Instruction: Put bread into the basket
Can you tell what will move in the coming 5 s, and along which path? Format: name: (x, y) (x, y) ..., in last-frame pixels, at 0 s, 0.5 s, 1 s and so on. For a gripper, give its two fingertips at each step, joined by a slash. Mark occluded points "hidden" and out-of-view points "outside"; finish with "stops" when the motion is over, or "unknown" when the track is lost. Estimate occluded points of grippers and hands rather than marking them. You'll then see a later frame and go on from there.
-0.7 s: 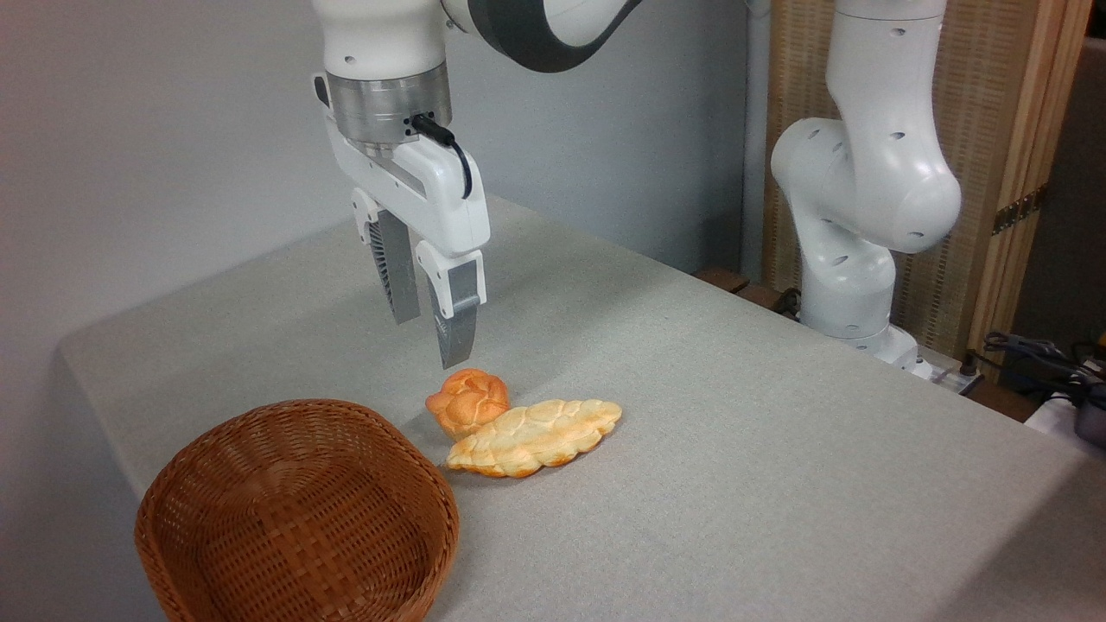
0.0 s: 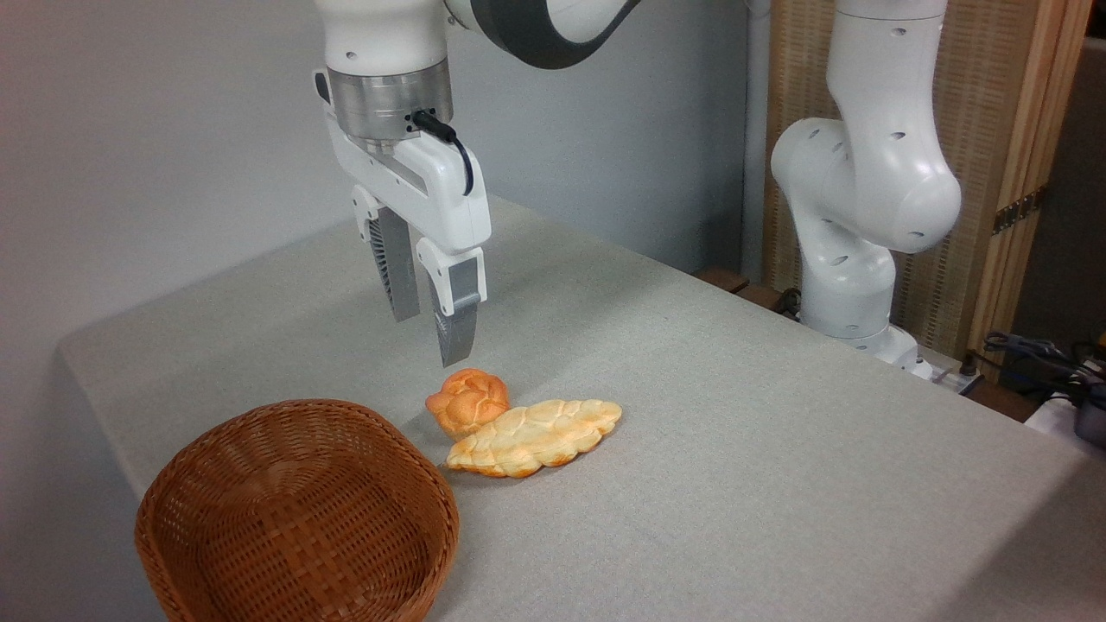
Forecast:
round orange bread roll: (468, 403) (468, 403) (468, 403) (468, 403) (468, 403) (468, 403) (466, 403) (464, 403) (427, 394) (383, 383) (345, 402)
robot gripper: (406, 316)/(456, 361) (403, 314)/(449, 358) (401, 311)/(442, 354) (408, 321)/(445, 364) (430, 351)/(466, 393) (448, 376)/(481, 416) (450, 381)/(478, 415) (452, 386)/(474, 413) (417, 374)/(438, 403) (372, 359)/(394, 390) (343, 355)/(372, 393)

